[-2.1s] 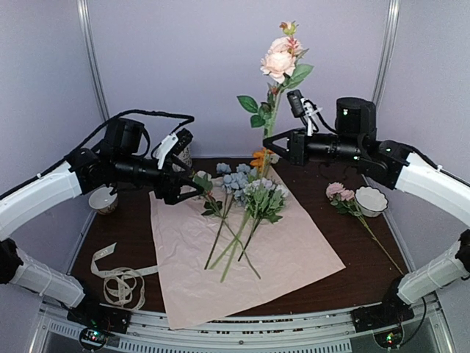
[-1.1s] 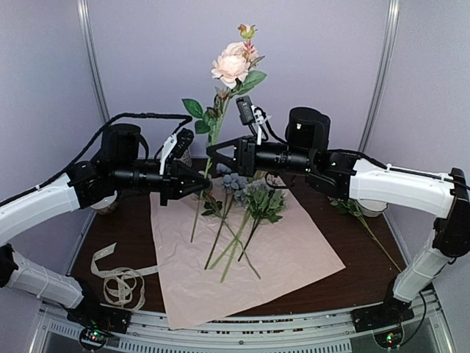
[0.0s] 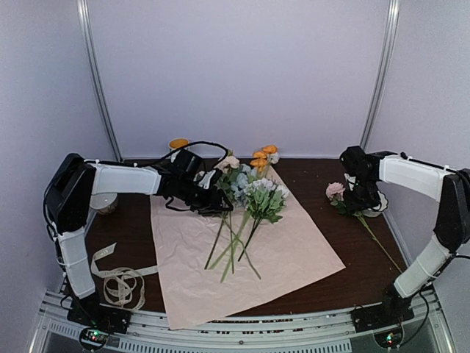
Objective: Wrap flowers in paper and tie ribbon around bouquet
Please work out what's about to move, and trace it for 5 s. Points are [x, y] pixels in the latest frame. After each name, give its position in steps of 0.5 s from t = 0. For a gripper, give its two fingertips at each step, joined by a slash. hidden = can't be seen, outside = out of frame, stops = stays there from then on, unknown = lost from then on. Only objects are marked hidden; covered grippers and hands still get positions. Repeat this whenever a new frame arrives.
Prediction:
pink rose stem: [359, 219] [359, 219] [359, 219] [314, 215] [250, 210] [236, 210] [236, 210] [236, 210] [236, 210] [236, 210] [241, 209]
robot's left gripper: [222, 212]/[233, 209] [205, 200]/[220, 200] [185, 196]/[198, 195] [188, 192]/[201, 192] [189, 193]/[202, 194] [191, 194]/[203, 195] [205, 194]/[217, 197] [168, 177]/[186, 178] [150, 195]/[170, 193] [165, 207]/[165, 207] [171, 221]/[171, 221]
robot's right gripper: [351, 211]/[366, 206] [361, 227]/[375, 222] [364, 228]/[366, 228] [315, 172]/[316, 172] [232, 198]/[238, 201] [274, 178]/[285, 181] [311, 218]/[323, 218] [332, 248]/[346, 246] [318, 264]/[333, 266] [314, 246]/[315, 246] [330, 218]/[340, 219]

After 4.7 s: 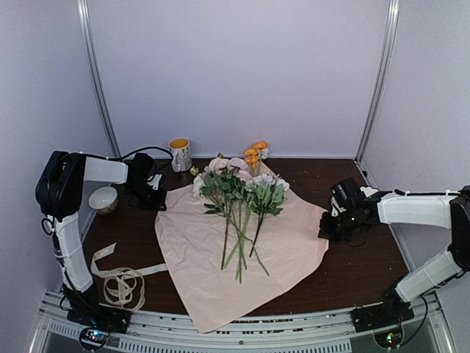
pink wrapping paper: [236, 244] [245, 243] [250, 243] [249, 243] [248, 243] [248, 243] [248, 243] [248, 241] [249, 236] [249, 233] [248, 231]
robot's left gripper: [166, 210]/[166, 210] [171, 222]/[171, 222] [169, 222]/[170, 222] [164, 221]/[171, 222] [179, 193]/[193, 211] [207, 288]/[190, 313] [213, 279]/[198, 299] [207, 283]/[207, 283] [207, 276]/[207, 276] [207, 278]/[207, 278] [209, 268]/[200, 288]
robot's right gripper: [320, 235]/[320, 236] [333, 211]/[345, 211] [286, 253]/[293, 249] [262, 261]/[268, 257] [269, 250]/[277, 245] [268, 261]/[276, 256] [262, 263]/[269, 257] [264, 263]/[272, 257] [275, 296]/[274, 276] [267, 317]/[263, 302] [256, 286]/[256, 285]

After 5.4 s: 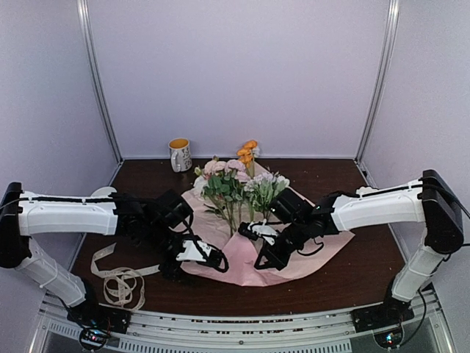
robot's left gripper: [204, 260]/[195, 284] [222, 247]/[222, 266] [222, 251]/[222, 251] [214, 240]/[218, 253] [219, 241]/[223, 249] [214, 263]/[215, 269] [202, 263]/[203, 271] [198, 227]/[202, 242] [203, 256]/[206, 268] [206, 257]/[206, 257] [200, 253]/[202, 261]
robot's right gripper: [255, 268]/[256, 267] [257, 260]/[258, 260] [257, 261]/[260, 258] [263, 266]/[263, 266] [264, 269]/[265, 268] [264, 265]/[265, 265] [267, 261]/[268, 260] [266, 257]/[266, 256] [266, 256]/[267, 255] [274, 264]/[279, 261] [285, 268]/[285, 268]

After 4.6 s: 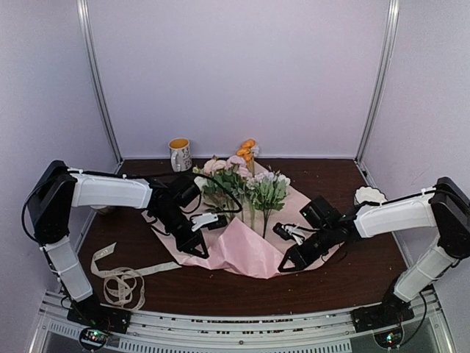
robot's left gripper: [207, 256]/[207, 257] [197, 254]/[200, 266] [193, 258]/[193, 275] [200, 260]/[198, 275] [199, 270]/[199, 270] [196, 268]/[196, 268] [196, 262]/[196, 263] [186, 245]/[193, 254] [218, 229]/[225, 239] [209, 253]/[215, 259] [211, 254]/[217, 258]
robot's right gripper: [279, 270]/[282, 268] [284, 268]/[285, 268] [284, 267]/[285, 267] [279, 259]/[280, 259] [278, 257]/[279, 257] [284, 257]/[285, 257] [283, 260]/[283, 260] [284, 261]/[285, 261] [285, 259]/[286, 259] [287, 253]/[291, 253] [253, 240]/[255, 240]

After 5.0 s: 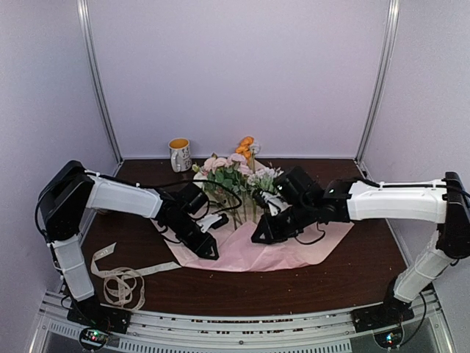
pink wrapping paper: [248, 221] [249, 221] [249, 220] [250, 220] [254, 219] [263, 217] [269, 215] stops
robot's left gripper: [211, 254]/[217, 258] [206, 247]/[215, 252] [156, 218]/[179, 220] [162, 228]/[176, 226] [177, 219]/[177, 219] [215, 186]/[215, 186] [244, 189]/[244, 189] [247, 196]/[247, 196] [246, 195]/[246, 195] [239, 193]/[249, 194] [245, 200]/[251, 212]
robot's right gripper: [253, 240]/[255, 240] [244, 264]/[245, 264] [240, 261]/[241, 261] [240, 261]/[241, 261] [241, 261]/[242, 261] [239, 261]/[240, 261] [240, 257]/[242, 258] [249, 222]/[255, 224] [243, 214]/[252, 215] [253, 224]/[253, 224] [260, 228]/[260, 228]

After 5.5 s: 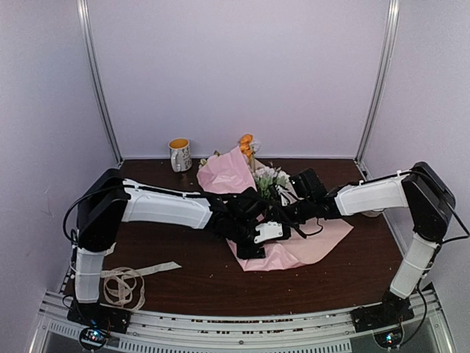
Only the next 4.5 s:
robot's left gripper: [262, 243]/[263, 257] [257, 258]/[258, 271] [254, 235]/[257, 248] [250, 243]/[253, 254] [249, 243]/[253, 254] [248, 244]/[252, 253] [246, 244]/[251, 253] [245, 244]/[250, 254] [252, 231]/[258, 243] [260, 235]/[264, 246]
robot's right gripper: [261, 226]/[261, 226] [265, 228]/[266, 228] [267, 230]/[268, 230] [266, 228]/[272, 229] [274, 249]/[277, 251] [263, 251]/[263, 252] [260, 262]/[260, 262] [284, 270]/[285, 270] [285, 270]/[287, 270] [312, 235]/[323, 238]

